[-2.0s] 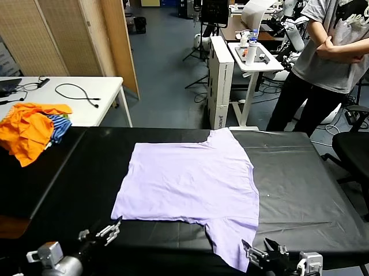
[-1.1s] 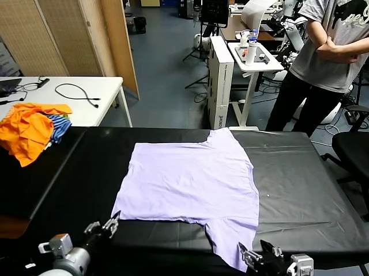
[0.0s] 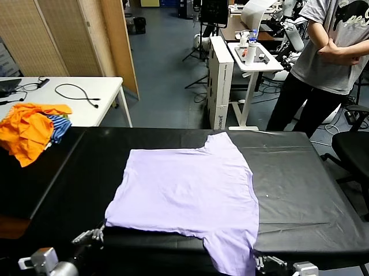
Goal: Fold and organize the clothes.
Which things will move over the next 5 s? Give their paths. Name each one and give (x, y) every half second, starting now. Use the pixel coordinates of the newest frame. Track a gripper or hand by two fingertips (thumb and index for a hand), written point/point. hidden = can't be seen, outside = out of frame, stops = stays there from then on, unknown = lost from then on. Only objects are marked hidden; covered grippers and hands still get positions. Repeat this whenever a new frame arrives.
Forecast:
lavender T-shirt: (193, 196) (190, 187) (188, 176) (187, 174) (187, 174) (186, 175) (185, 178) (183, 181) (180, 188) (178, 195) (178, 197)
robot's left gripper: (107, 215)/(109, 215) (113, 193)/(115, 193) (114, 183)/(116, 182) (116, 178)/(118, 177) (107, 178)/(124, 175) (104, 191)/(125, 188) (105, 197)/(125, 193) (111, 195)/(113, 194) (101, 215)/(103, 215) (85, 229)/(104, 226) (86, 205)/(112, 203)
robot's right gripper: (248, 221)/(246, 222) (246, 193)/(244, 193) (242, 175)/(240, 175) (240, 174)/(238, 174) (257, 183)/(235, 186) (259, 199)/(237, 202) (247, 203)/(240, 204) (250, 212)/(248, 212) (253, 217)/(251, 217) (262, 224)/(241, 231) (260, 185)/(238, 189)

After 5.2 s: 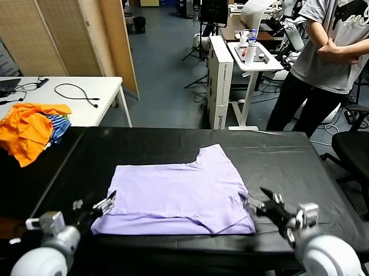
lavender T-shirt: (178, 197) (178, 197) (178, 197) (178, 197) (178, 197) (178, 197) (179, 196) (177, 192) (176, 198) (176, 203) (176, 206)
robot's left gripper: (95, 190)/(119, 188) (101, 167)/(122, 165) (111, 164)/(130, 163) (112, 166)/(131, 165) (113, 167)/(130, 166) (119, 166)/(126, 165) (123, 166)/(125, 166) (117, 159)/(119, 159) (115, 170)/(117, 170) (117, 186)/(119, 186) (115, 196)/(119, 196)
robot's right gripper: (259, 171)/(237, 174) (248, 151)/(228, 154) (240, 147)/(221, 151) (237, 149)/(219, 152) (233, 152)/(217, 156) (228, 155)/(220, 157) (226, 151)/(224, 151) (234, 151)/(232, 151) (241, 172)/(239, 173) (240, 192)/(238, 193) (240, 194)/(236, 196)

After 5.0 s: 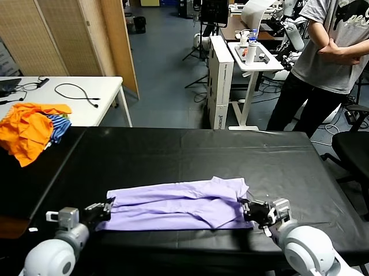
lavender T-shirt: (176, 206) (176, 206) (176, 206) (176, 206) (178, 205) (179, 203) (180, 202) (180, 202) (180, 202) (175, 201) (162, 200)
robot's left gripper: (115, 196)/(119, 196) (98, 189)/(121, 189) (99, 182)/(120, 180) (101, 191)/(122, 189) (108, 191)/(117, 190) (116, 182)/(118, 182) (106, 174)/(124, 174) (100, 184)/(121, 182) (102, 191)/(122, 187) (109, 194)/(121, 191) (110, 189)/(113, 189)
robot's right gripper: (240, 194)/(236, 196) (255, 182)/(233, 187) (256, 176)/(235, 178) (254, 176)/(234, 176) (243, 178)/(240, 178) (244, 176)/(242, 176) (257, 174)/(236, 176) (257, 180)/(234, 183) (255, 181)/(233, 184) stops

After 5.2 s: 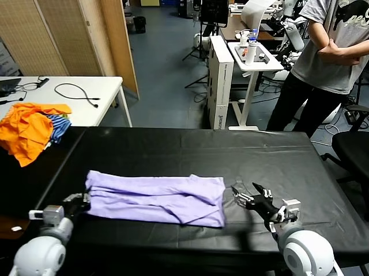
lavender T-shirt: (157, 199) (157, 197) (158, 196) (162, 195) (163, 197) (163, 198) (163, 198) (163, 198) (164, 199) (166, 200) (167, 201)
robot's left gripper: (96, 185)/(99, 185) (77, 179)/(81, 179) (133, 172)/(136, 172) (163, 174)/(166, 174) (174, 176)/(177, 176) (176, 181)/(187, 181) (155, 169)/(178, 168) (125, 173)/(148, 173) (123, 177)/(147, 177) (123, 178)/(147, 178) (123, 181)/(147, 180)
robot's right gripper: (252, 181)/(230, 184) (254, 180)/(232, 183) (260, 191)/(237, 195) (259, 196)/(236, 199) (257, 197)/(235, 200) (253, 195)/(230, 199) (230, 188)/(209, 195) (197, 198)/(176, 209) (186, 206)/(181, 209) (196, 212)/(194, 213) (212, 187)/(191, 194)

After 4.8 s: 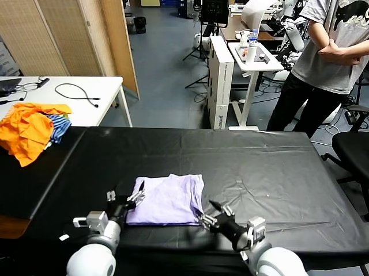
lavender T-shirt: (167, 201) (167, 201) (170, 200) (172, 199) (172, 199) (171, 199) (171, 199) (170, 199) (153, 197) (124, 193) (96, 189)
robot's left gripper: (123, 180)/(147, 179) (119, 182)/(143, 181) (109, 186)/(133, 184) (110, 186)/(133, 182) (120, 184)/(141, 181) (131, 187)/(150, 183) (132, 190)/(151, 185) (143, 188)/(146, 187) (126, 188)/(128, 187) (56, 169)/(59, 169) (98, 170)/(101, 170)
robot's right gripper: (209, 200)/(192, 207) (207, 176)/(187, 182) (197, 176)/(192, 177) (204, 173)/(194, 175) (220, 169)/(200, 172) (224, 168)/(203, 172) (224, 167)/(202, 172) (224, 168)/(203, 172) (245, 177)/(223, 179) (243, 182)/(222, 183) (240, 183)/(218, 184)

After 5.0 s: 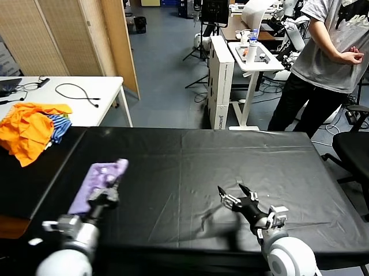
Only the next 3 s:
lavender T-shirt: (96, 189) (127, 197) (137, 201) (141, 202) (150, 202) (168, 201) (171, 200)
hand on the left: outside outside (320, 24)/(315, 33) (320, 20)/(316, 28) (321, 13)/(317, 19) (316, 14)/(312, 18) (312, 15)/(308, 20)
robot's left gripper: (98, 170)/(101, 170) (157, 183)/(159, 183) (147, 179)/(170, 178) (116, 174)/(141, 173) (107, 177)/(132, 175) (108, 180)/(133, 177) (105, 184)/(130, 182)
robot's right gripper: (240, 183)/(218, 184) (233, 180)/(212, 182) (214, 186)/(195, 188) (181, 206)/(161, 208) (172, 209)/(170, 209) (205, 200)/(201, 201) (231, 186)/(209, 190)

